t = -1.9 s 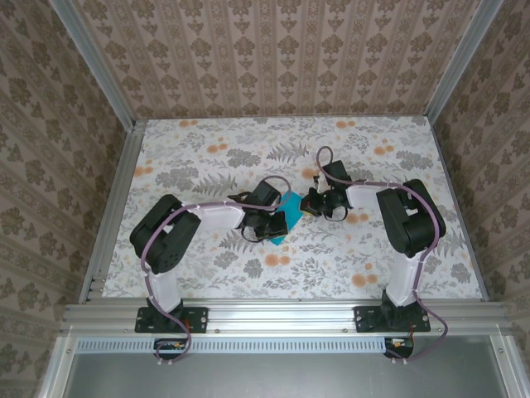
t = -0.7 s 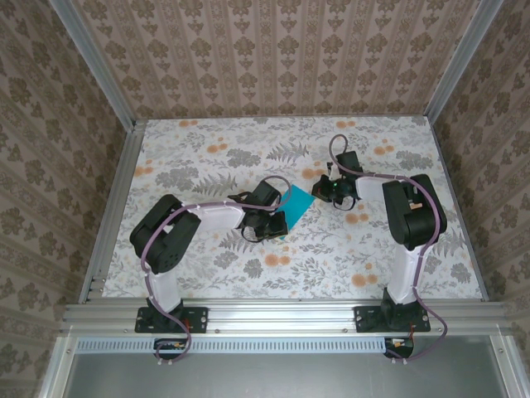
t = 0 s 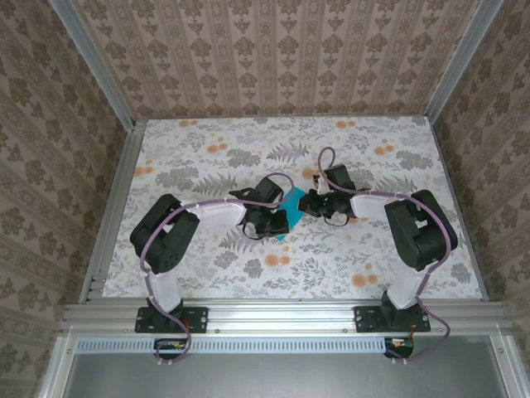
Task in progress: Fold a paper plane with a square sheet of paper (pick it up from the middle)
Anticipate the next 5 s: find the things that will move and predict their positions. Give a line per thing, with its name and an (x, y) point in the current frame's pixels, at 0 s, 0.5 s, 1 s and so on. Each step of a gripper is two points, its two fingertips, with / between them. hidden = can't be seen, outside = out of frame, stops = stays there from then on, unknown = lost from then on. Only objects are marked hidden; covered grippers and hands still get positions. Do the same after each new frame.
folded teal paper: (287, 213) (287, 212) (285, 213) (285, 213) (286, 212) (286, 212) (275, 219) (269, 226) stops
robot's left gripper: (284, 233)/(286, 232) (285, 233)/(287, 233) (283, 237)/(285, 236) (277, 243)/(280, 242) (238, 213)/(251, 207) (208, 224)/(228, 211) (208, 225)/(230, 211) (218, 229)/(241, 217) (238, 236)/(259, 225) (249, 242)/(269, 230) (257, 243)/(272, 234)
robot's right gripper: (298, 207)/(299, 208) (295, 214)/(296, 214) (295, 214)/(296, 214) (295, 214)/(296, 215) (289, 207)/(293, 208) (286, 198)/(298, 200) (267, 207)/(277, 206) (267, 206)/(277, 205) (271, 208)/(280, 208) (274, 203)/(283, 204) (274, 202)/(283, 204)

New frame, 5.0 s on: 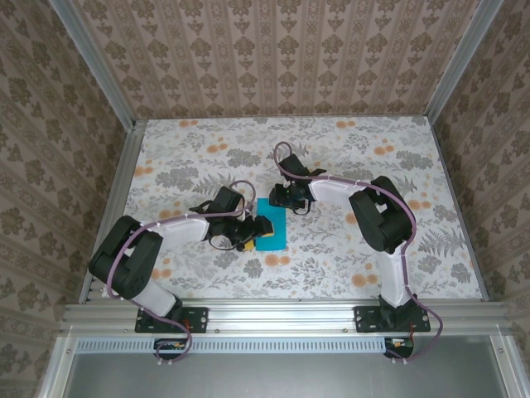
robot's left gripper: (257, 243)/(272, 234) (260, 240)/(268, 234) (261, 237)/(268, 232) (268, 228)/(277, 222) (268, 229)/(273, 226) stops
robot's right gripper: (274, 202)/(283, 204) (274, 202)/(283, 204) (274, 202)/(283, 204) (274, 202)/(283, 204) (276, 201)/(284, 203) (282, 220)/(290, 222) (279, 227)/(286, 229) (278, 230)/(283, 232) (277, 229)/(280, 230) (280, 229)/(280, 229) (282, 227)/(283, 227)

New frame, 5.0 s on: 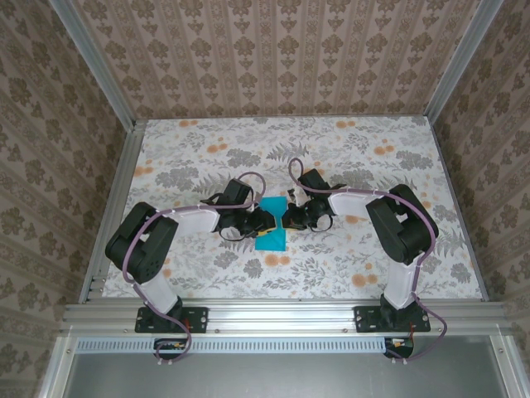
robot's right gripper: (282, 227)/(283, 227) (282, 224)/(283, 224) (284, 224)/(285, 225) (284, 225)/(285, 225) (284, 225)/(285, 225) (284, 225)/(285, 225) (284, 225)/(285, 225) (282, 222)/(286, 223) (285, 224)/(288, 224) (279, 241)/(281, 241) (282, 244)/(285, 244)

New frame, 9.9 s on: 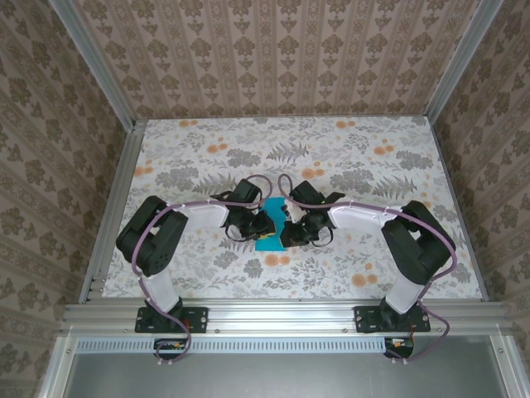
robot's left gripper: (269, 234)/(272, 233) (269, 234)/(272, 233) (270, 234)/(274, 232) (272, 235)/(274, 234) (272, 235)/(274, 234) (272, 235)/(274, 233) (273, 234)/(276, 233) (267, 231)/(270, 229) (259, 223)/(261, 222) (254, 214)/(257, 212) (262, 226)/(265, 226)

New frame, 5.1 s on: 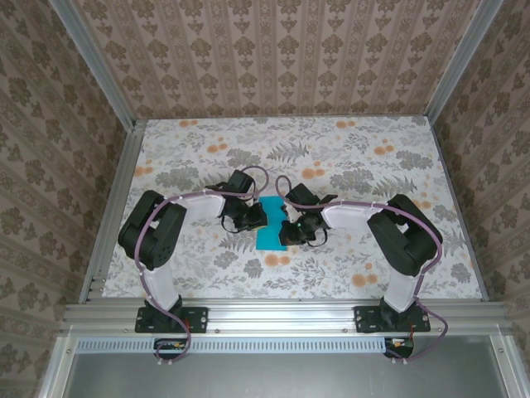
robot's left gripper: (262, 226)/(264, 225) (262, 226)/(264, 225) (262, 226)/(264, 225) (263, 225)/(264, 225) (262, 223)/(264, 223) (262, 223)/(264, 222) (263, 223)/(264, 222) (263, 223)/(264, 222) (258, 220)/(264, 219) (239, 226)/(253, 218) (246, 225)/(260, 215)
robot's right gripper: (283, 243)/(284, 243) (276, 234)/(277, 234) (269, 235)/(270, 235) (270, 234)/(270, 234) (269, 231)/(270, 231) (271, 230)/(272, 230) (278, 231)/(278, 232) (288, 239)/(289, 239) (292, 234)/(297, 236) (276, 217)/(286, 216) (275, 219)/(282, 218)

